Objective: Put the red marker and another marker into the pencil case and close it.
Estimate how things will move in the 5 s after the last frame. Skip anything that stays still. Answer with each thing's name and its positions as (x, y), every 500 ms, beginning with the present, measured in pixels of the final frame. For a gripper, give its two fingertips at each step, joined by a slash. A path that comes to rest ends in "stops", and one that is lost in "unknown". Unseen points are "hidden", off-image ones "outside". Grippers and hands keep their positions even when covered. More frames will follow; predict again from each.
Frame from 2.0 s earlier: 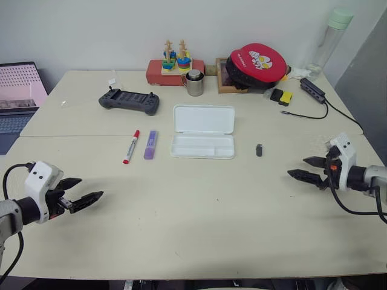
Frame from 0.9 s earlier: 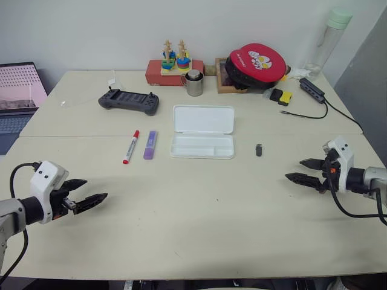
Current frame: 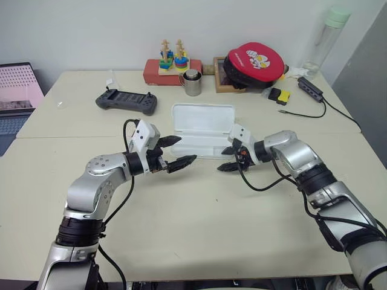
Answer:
white plastic pencil case: (203, 132) (209, 129) (199, 156) (198, 166) stops
red and white marker: (131, 147) (131, 147) (131, 147) (131, 147) (131, 147) (131, 147) (127, 139) (123, 129) (160, 111) (194, 175) (197, 175)
left gripper: (182, 138)/(197, 156) (184, 139)/(200, 156) (158, 158)/(173, 178) (143, 147)/(161, 162) (91, 150)/(116, 149) (111, 153)/(135, 155) (116, 146)/(131, 147) (119, 137)/(126, 138) (155, 117)/(158, 120) (187, 170)/(188, 179) (180, 144)/(187, 157)
right gripper: (221, 153)/(216, 169) (218, 154)/(216, 157) (218, 180)/(217, 184) (212, 188)/(214, 203) (197, 131)/(192, 159) (193, 120)/(187, 148) (196, 117)/(189, 145) (200, 114)/(192, 141) (221, 108)/(213, 136) (232, 121)/(226, 150) (230, 129)/(224, 158)

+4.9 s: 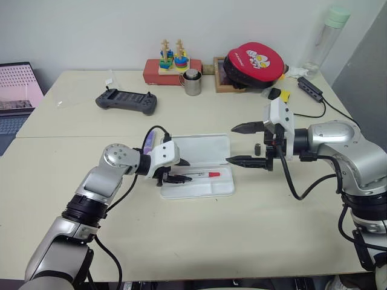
purple highlighter marker: (151, 145) (151, 145) (151, 145) (151, 145) (148, 144) (140, 110) (163, 149) (183, 184) stops
small dark gray eraser: (259, 150) (259, 150) hidden hidden hidden hidden hidden (259, 150) (259, 150) (259, 150) (250, 160)
left gripper: (190, 164)/(192, 179) (145, 91)/(166, 99) (131, 130)/(152, 132) (138, 142)/(158, 145) (143, 143)/(153, 145) (136, 114)/(145, 115) (161, 148)/(167, 155) (184, 175)/(188, 189) (193, 158)/(200, 177) (203, 140)/(213, 164) (201, 143)/(210, 169)
right gripper: (231, 130)/(226, 159) (226, 124)/(220, 153) (221, 117)/(215, 146) (220, 117)/(213, 146) (220, 118)/(213, 147) (225, 113)/(217, 142) (228, 127)/(223, 157) (231, 139)/(227, 169) (246, 135)/(234, 159) (262, 131)/(242, 148) (251, 151)/(237, 158)

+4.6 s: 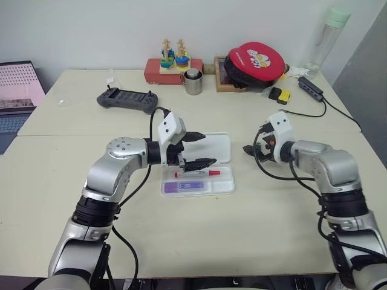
white plastic pencil case: (198, 166) (198, 166) (198, 166) (198, 166) (198, 166) (198, 166) (198, 166) (195, 174) (192, 181) stops
small dark gray eraser: (259, 150) (247, 162) (236, 174) (226, 184) (224, 183) (220, 186) (218, 186) (216, 188) (214, 189) hidden hidden
left gripper: (206, 136)/(217, 160) (200, 145)/(208, 171) (193, 154)/(199, 182) (189, 163)/(191, 193) (190, 163)/(193, 193) (184, 161)/(192, 188) (155, 140)/(174, 155) (155, 148)/(171, 168) (155, 164)/(167, 189) (140, 153)/(156, 169) (125, 141)/(145, 150)
right gripper: (262, 138)/(242, 147) (249, 154)/(236, 161) (236, 169)/(230, 175) (224, 182)/(223, 187) (221, 181)/(221, 185) (220, 165)/(215, 185) (220, 113)/(217, 115) (212, 138)/(211, 140) (207, 169)/(207, 171) (233, 156)/(229, 163) (259, 143)/(250, 154)

